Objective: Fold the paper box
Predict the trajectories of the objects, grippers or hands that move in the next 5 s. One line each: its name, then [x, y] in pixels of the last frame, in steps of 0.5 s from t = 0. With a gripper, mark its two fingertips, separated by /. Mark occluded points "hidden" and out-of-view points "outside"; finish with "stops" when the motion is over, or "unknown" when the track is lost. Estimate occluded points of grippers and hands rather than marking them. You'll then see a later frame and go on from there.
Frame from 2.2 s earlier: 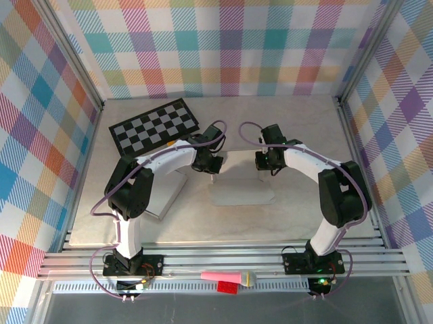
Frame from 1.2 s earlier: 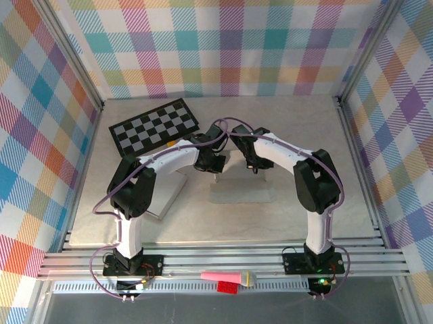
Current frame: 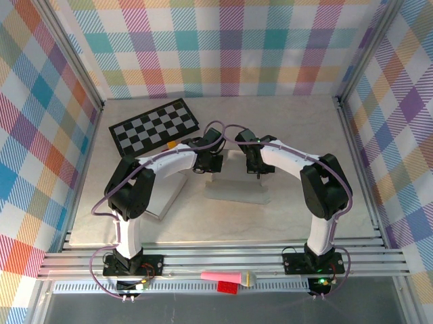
white paper box: [238, 178] [235, 177] [234, 176] [233, 176] [233, 176] [238, 173] [245, 171] [254, 170] [254, 172] [253, 170] [251, 167]
robot's left gripper: [213, 167]/[213, 167] [209, 167]/[209, 167] [206, 164]/[212, 164] [209, 162]/[211, 162] [207, 163]/[211, 163] [207, 155]/[221, 155] [190, 147]/[201, 144] [208, 180]/[217, 177] [214, 184]/[222, 182] [220, 177]/[227, 174] [222, 172]/[230, 169]
robot's right gripper: [262, 169]/[263, 169] [259, 170]/[260, 170] [259, 171]/[260, 171] [259, 171]/[259, 171] [259, 172]/[259, 172] [260, 171]/[261, 171] [273, 177]/[274, 177] [271, 190]/[271, 190] [260, 198]/[263, 201] [261, 183]/[267, 195] [260, 165]/[271, 177]

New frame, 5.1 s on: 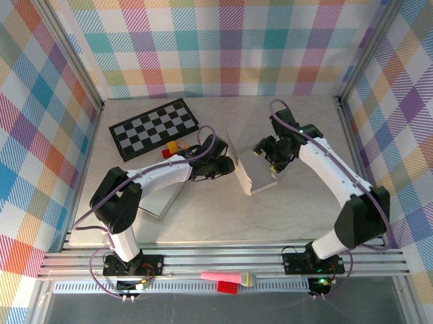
white paper box: [251, 167] [251, 167] [251, 167] [251, 168] [250, 173] [242, 170] stops
robot's left gripper: [222, 171]/[230, 168] [223, 169]/[231, 166] [224, 167]/[232, 164] [218, 164]/[227, 160] [200, 169]/[211, 167] [186, 179]/[197, 178] [179, 183]/[191, 182] [187, 170]/[200, 170] [195, 161]/[207, 165] [200, 157]/[210, 160] [205, 157]/[210, 158]
robot's right gripper: [257, 155]/[269, 166] [234, 150]/[245, 153] [231, 152]/[237, 152] [239, 150]/[240, 150] [255, 146]/[255, 147] [249, 145]/[249, 146] [244, 143]/[246, 150] [261, 124]/[272, 131] [270, 159]/[281, 155] [264, 152]/[272, 147] [262, 153]/[267, 150]

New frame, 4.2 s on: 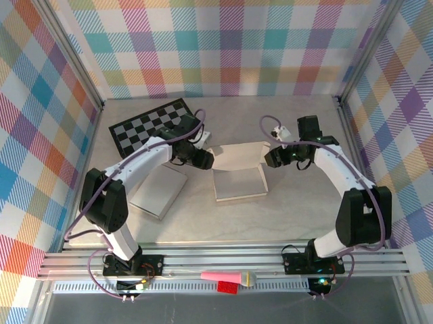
white paper box: [239, 171] [239, 170] [239, 169] [239, 169] [238, 168] [234, 164] [230, 159] [229, 159] [229, 160] [229, 162] [232, 165]
robot's left gripper: [196, 160]/[208, 164] [202, 156]/[210, 159] [207, 156]/[210, 156] [209, 156]/[209, 156] [208, 155]/[208, 155] [205, 151]/[205, 151] [204, 146]/[204, 146] [205, 145]/[205, 145] [208, 145]/[208, 145] [209, 148]/[209, 148] [211, 157]/[211, 157]
robot's right gripper: [266, 159]/[275, 154] [263, 151]/[269, 146] [262, 153]/[266, 151] [262, 152]/[265, 150] [264, 153]/[266, 152] [260, 149]/[260, 149] [253, 144]/[253, 143] [252, 146]/[252, 146] [253, 145]/[253, 145] [253, 155]/[253, 155] [249, 164]/[256, 165]

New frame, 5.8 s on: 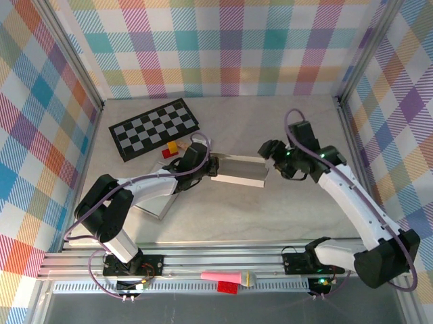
white paper box: [239, 170] [242, 177] [241, 180] [239, 183] [240, 182] [241, 181] [241, 180] [241, 180] [240, 183] stops
robot's left gripper: [217, 162]/[217, 162] [220, 165]/[220, 165] [220, 166]/[220, 166] [215, 180]/[218, 181] [210, 188]/[220, 188] [198, 150]/[210, 145] [212, 169]/[220, 167] [215, 177]/[221, 175] [216, 182]/[218, 181] [208, 187]/[216, 185] [209, 186]/[216, 185]
robot's right gripper: [262, 153]/[275, 166] [265, 158]/[275, 169] [262, 171]/[269, 179] [259, 181]/[263, 187] [259, 183]/[262, 189] [260, 186]/[264, 191] [260, 185]/[264, 189] [260, 184]/[264, 188] [262, 186]/[266, 188] [263, 185]/[269, 189] [261, 182]/[272, 187]

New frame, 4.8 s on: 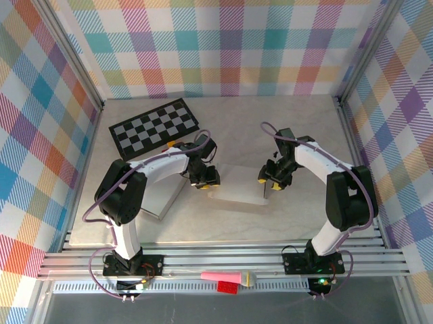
white paper box: [239, 186] [239, 187] [238, 187] [238, 187] [238, 187] [238, 187] [239, 186] [241, 183] [239, 180] [238, 180] [236, 177]
robot's right gripper: [261, 182]/[271, 187] [260, 184]/[267, 188] [260, 185]/[265, 187] [261, 185]/[264, 187] [260, 186]/[264, 188] [260, 186]/[264, 188] [261, 185]/[265, 187] [262, 176]/[275, 183] [255, 172]/[268, 180] [250, 170]/[259, 178] [249, 170]/[253, 176]

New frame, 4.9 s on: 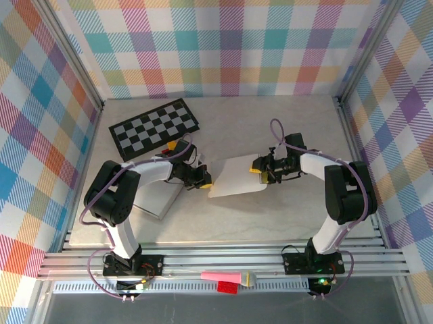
robot's left gripper: [211, 184]/[211, 184] [201, 166]/[208, 166] [216, 173]/[222, 184] [215, 178]/[218, 192] [216, 176]/[219, 191] [218, 178]/[220, 190] [220, 178]/[222, 187] [219, 181]/[221, 189] [219, 181]/[221, 188] [215, 180]/[217, 187] [214, 179]/[216, 186]
robot's right gripper: [249, 170]/[254, 177] [249, 168]/[252, 174] [252, 169]/[254, 176] [252, 171]/[254, 178] [252, 175]/[254, 182] [252, 176]/[253, 183] [252, 175]/[254, 185] [255, 165]/[260, 180] [273, 154]/[279, 162] [265, 160]/[273, 159] [256, 163]/[264, 160]

